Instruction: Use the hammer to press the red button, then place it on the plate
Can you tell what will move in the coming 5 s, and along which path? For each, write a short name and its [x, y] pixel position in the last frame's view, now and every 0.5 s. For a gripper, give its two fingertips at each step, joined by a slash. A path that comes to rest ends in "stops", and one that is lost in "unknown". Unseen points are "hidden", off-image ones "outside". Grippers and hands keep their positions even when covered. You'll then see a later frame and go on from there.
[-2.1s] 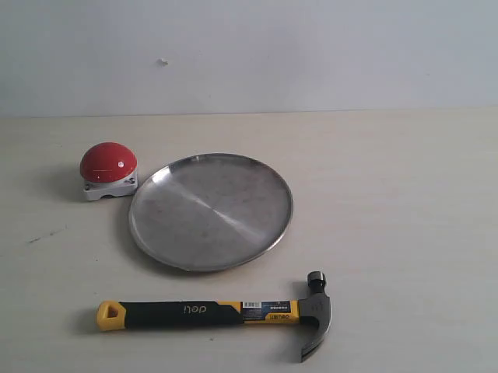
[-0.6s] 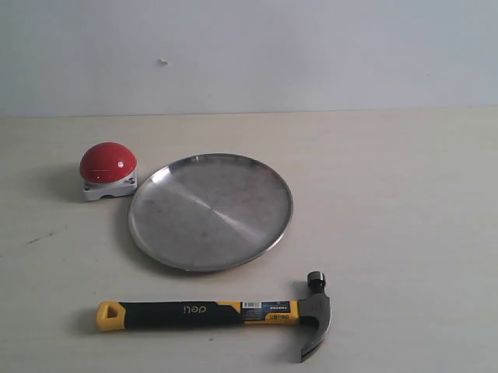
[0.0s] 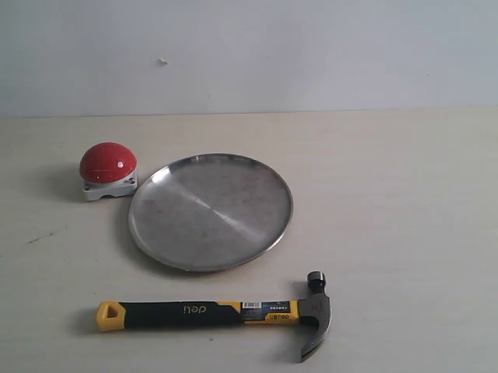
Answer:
black and yellow claw hammer: [221, 314] [221, 314] [221, 314] [221, 314] [221, 314] [221, 314] [221, 314] [222, 311] [217, 274] [202, 187] [188, 99]
robot's left gripper: outside [160, 245]/[160, 246] [260, 296]/[261, 349] [266, 300]/[270, 347] [272, 297]/[276, 342] [272, 297]/[277, 343] [276, 293]/[281, 338] [274, 309]/[277, 334] [292, 261]/[297, 286] [273, 56]/[292, 74] [193, 29]/[219, 33]

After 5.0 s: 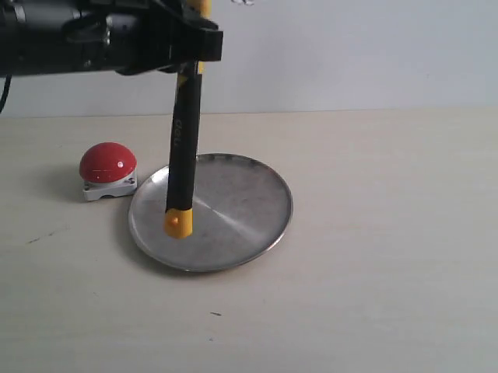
black and yellow claw hammer: [188, 99] [180, 96] [180, 100] [184, 120] [185, 120] [186, 113] [189, 121] [195, 121] [197, 127] [199, 139] [201, 151]
robot's left gripper: [193, 29]/[219, 33] [162, 44]/[186, 38] [155, 52]/[173, 40] [161, 76]/[178, 66] [165, 78]/[182, 69] [165, 67]/[182, 57] [173, 76]/[190, 68] [179, 72]/[196, 65] [179, 72]/[197, 65] [157, 52]/[190, 47] [66, 27]/[79, 28]
robot's right gripper: outside outside outside outside [331, 176]/[331, 176] [218, 198]/[259, 170] [188, 189]/[242, 157] [171, 185]/[215, 161] [186, 177]/[203, 168] [188, 170]/[206, 161] [197, 187]/[215, 178]

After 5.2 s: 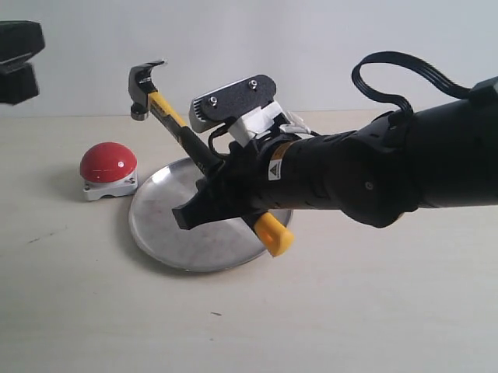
black and yellow claw hammer: [202, 155] [207, 156] [208, 154] [191, 149] [166, 146] [144, 157] [149, 170] [145, 154] [129, 61] [142, 77] [140, 28]
robot's left gripper: [32, 33]/[33, 33] outside stops
robot's right gripper: [198, 188]/[215, 179] [202, 186]/[220, 177] [205, 189]/[222, 180] [204, 190]/[221, 180] [152, 168]/[169, 160] [142, 181]/[158, 173] [115, 49]/[137, 43] [143, 187]/[159, 180] [126, 89]/[146, 82] [147, 120]/[166, 112] [140, 55]/[161, 48]

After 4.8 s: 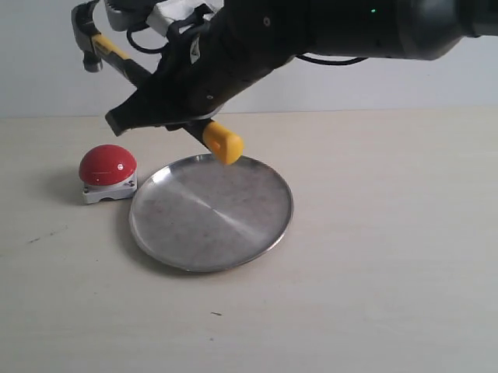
black and yellow claw hammer: [149, 85] [153, 28] [204, 102] [224, 151] [217, 178] [167, 173] [197, 146] [210, 164] [221, 185] [224, 189] [226, 195]
robot's right gripper: [150, 115]/[169, 106] [151, 19]/[175, 13] [181, 134]/[202, 131] [214, 175]/[231, 176] [205, 198]/[222, 196] [163, 212]/[179, 208] [180, 162]/[196, 165] [193, 199]/[209, 202] [202, 200]/[218, 203] [208, 198]/[224, 203] [207, 209]/[222, 214]

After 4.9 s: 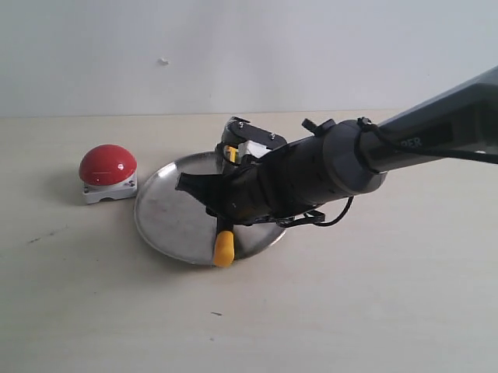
black and yellow claw hammer: [227, 194] [224, 200] [222, 211] stops
round steel plate: [215, 207] [224, 202] stops
robot's right gripper: [209, 206]/[224, 210] [206, 212]/[222, 217] [207, 208]/[239, 214] [215, 168]/[248, 169] [255, 165]/[255, 165] [317, 182]/[317, 182] [342, 151]/[342, 151] [314, 152]/[315, 152] [356, 125]/[356, 125] outside outside

